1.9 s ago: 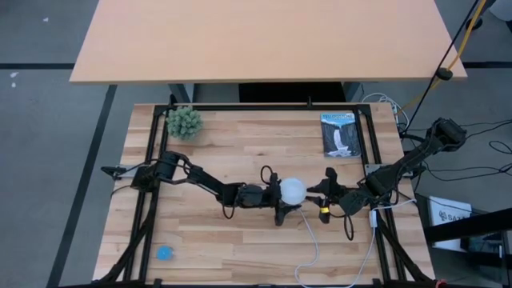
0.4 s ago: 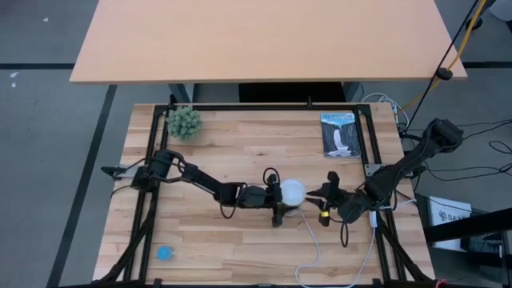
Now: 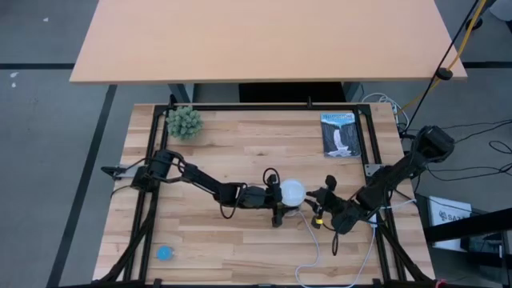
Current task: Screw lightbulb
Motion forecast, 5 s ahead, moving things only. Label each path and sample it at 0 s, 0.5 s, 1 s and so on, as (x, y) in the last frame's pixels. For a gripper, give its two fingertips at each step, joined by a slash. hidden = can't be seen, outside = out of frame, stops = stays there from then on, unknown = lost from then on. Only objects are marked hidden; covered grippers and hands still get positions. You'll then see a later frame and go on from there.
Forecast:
white light bulb: (292, 193) (292, 193) (291, 190) (297, 203) (296, 200) (296, 196) (293, 189) (291, 189) (292, 191) (290, 191) (286, 192)
robot's right gripper: (301, 197)/(302, 193) (301, 196)/(302, 192) (301, 198)/(302, 194) (300, 191)/(302, 187) (305, 183)/(306, 180) (307, 185)/(308, 182) (306, 188)/(307, 184) (310, 198)/(311, 194) (296, 210)/(297, 206) (296, 197)/(298, 193) (294, 199)/(295, 194)

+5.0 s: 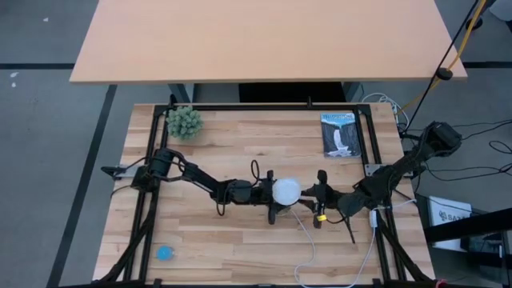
robot's left gripper: (296, 189)/(297, 201) (294, 188)/(295, 198) (289, 181)/(291, 192) (289, 183)/(291, 194) (289, 184)/(292, 195) (289, 188)/(291, 198) (287, 191)/(289, 201) (280, 191)/(282, 202) (271, 188)/(274, 199) (261, 175)/(264, 184) (262, 181)/(263, 187)
robot's right gripper: (294, 199)/(295, 194) (292, 202)/(295, 189) (279, 197)/(282, 182) (284, 198)/(287, 182) (283, 196)/(285, 180) (283, 195)/(285, 178) (284, 195)/(286, 178) (283, 196)/(286, 179) (286, 198)/(289, 182) (287, 201)/(289, 186) (282, 198)/(285, 183)

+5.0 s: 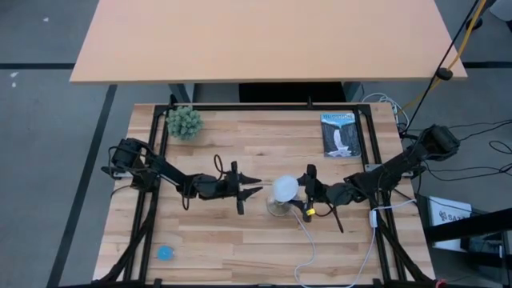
white light bulb: (285, 190) (276, 193) (271, 190) (274, 191) (274, 191) (278, 192) stops
robot's left gripper: (262, 181)/(263, 187) (262, 180)/(263, 186) (262, 178)/(263, 184) (265, 176)/(266, 182) (265, 178)/(266, 183) (273, 183)/(274, 189) stops
robot's right gripper: (282, 198)/(285, 183) (272, 203)/(273, 188) (269, 198)/(271, 184) (270, 200)/(272, 185) (272, 200)/(274, 186) (275, 200)/(277, 186) (279, 205)/(281, 190) (280, 203)/(282, 190) stops

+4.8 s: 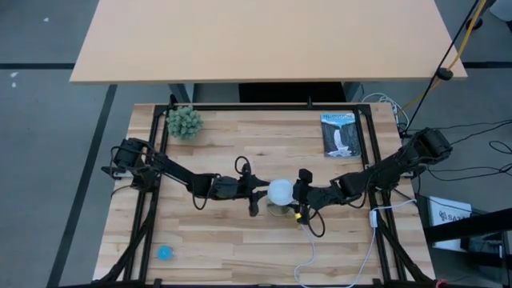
robot's left gripper: (272, 184)/(274, 190) (271, 185)/(272, 191) (270, 191)/(271, 198) (270, 196)/(271, 202) (270, 200)/(271, 204) (270, 205)/(270, 205) (280, 207)/(280, 207) stops
robot's right gripper: (283, 203)/(284, 191) (287, 204)/(288, 192) (304, 203)/(304, 196) (305, 214)/(305, 214) (298, 193)/(298, 193) (295, 183)/(295, 183) (293, 185)/(293, 185) (286, 187)/(286, 187) (286, 191)/(286, 191) (280, 191)/(280, 191) (282, 196)/(282, 196)

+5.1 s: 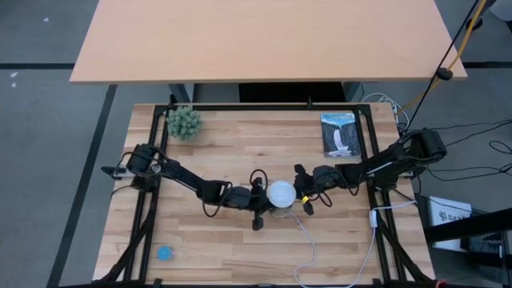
robot's right gripper: (282, 196)/(282, 196) (285, 196)/(285, 196) (288, 193)/(288, 193) (286, 194)/(286, 194) (286, 191)/(286, 191) (288, 186)/(288, 186) (284, 183)/(284, 183) (283, 194)/(283, 194) (287, 201)/(287, 201) (284, 195)/(284, 195) (288, 208)/(288, 208)

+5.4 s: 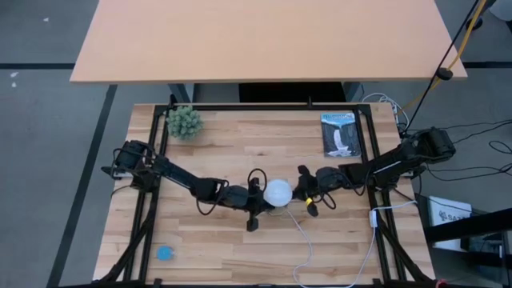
robot's right gripper: (286, 197)/(286, 197) (282, 191)/(282, 191) (285, 205)/(285, 205) (299, 221)/(299, 221) (289, 198)/(289, 198) (280, 193)/(280, 193) (281, 204)/(281, 204) (282, 203)/(282, 203) (276, 195)/(276, 195) (278, 207)/(278, 207) (279, 203)/(279, 203)

